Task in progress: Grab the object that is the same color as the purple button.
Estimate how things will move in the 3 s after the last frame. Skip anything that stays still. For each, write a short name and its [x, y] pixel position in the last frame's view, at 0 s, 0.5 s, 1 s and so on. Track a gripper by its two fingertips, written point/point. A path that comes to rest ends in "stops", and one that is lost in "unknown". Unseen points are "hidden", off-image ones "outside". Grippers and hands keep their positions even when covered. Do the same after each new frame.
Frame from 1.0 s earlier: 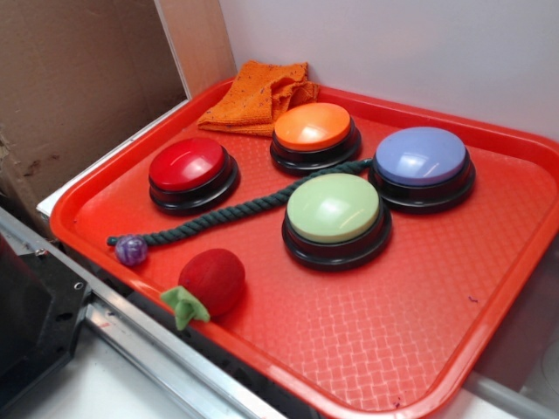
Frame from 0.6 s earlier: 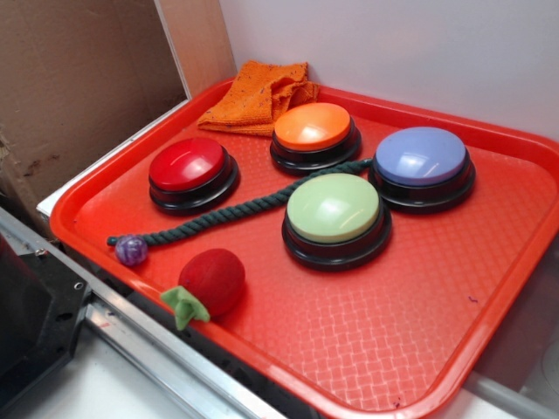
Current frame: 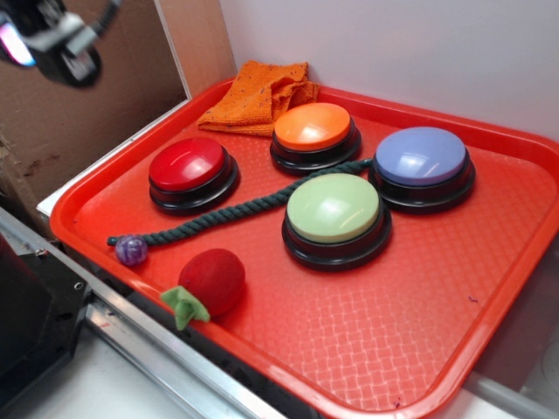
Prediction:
small purple ball: [131, 251] [131, 251] [131, 251] [131, 251] [131, 251] [127, 223] [124, 124]
robot's right gripper: [38, 57]/[86, 71] [92, 147]/[145, 161] [108, 202]/[165, 218] [110, 237]/[169, 255] [120, 243]/[169, 257] [118, 233]/[156, 243] [124, 123]/[162, 131]

